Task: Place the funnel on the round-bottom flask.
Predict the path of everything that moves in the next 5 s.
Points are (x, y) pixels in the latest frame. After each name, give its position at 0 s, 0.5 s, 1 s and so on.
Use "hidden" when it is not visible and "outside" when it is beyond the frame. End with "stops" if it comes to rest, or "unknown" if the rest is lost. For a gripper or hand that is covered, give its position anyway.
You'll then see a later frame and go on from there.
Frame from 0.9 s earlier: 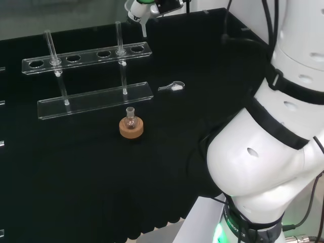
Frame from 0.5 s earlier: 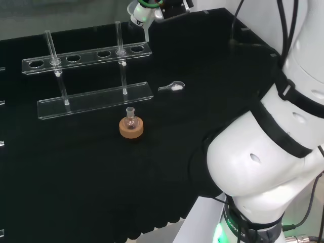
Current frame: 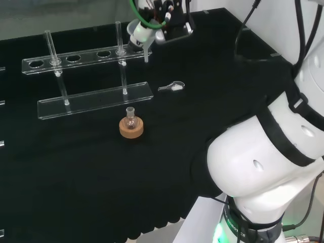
translucent plastic funnel: (143, 35) (129, 57) (127, 70) (125, 83) (126, 87) (128, 88) (130, 91) (128, 95) (126, 97) stops
robot's hand: (144, 36) (129, 58) (124, 74) (123, 84) (126, 87) (127, 88) (129, 92) (128, 96) stops

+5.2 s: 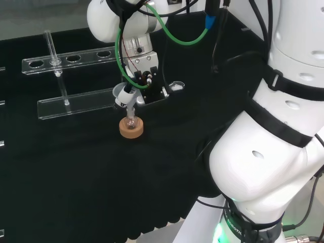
robot's hand: (127, 97) (128, 100) (122, 100) (121, 100) (120, 100) (119, 100) (119, 100) (119, 100) (118, 101) (116, 99) (114, 91)

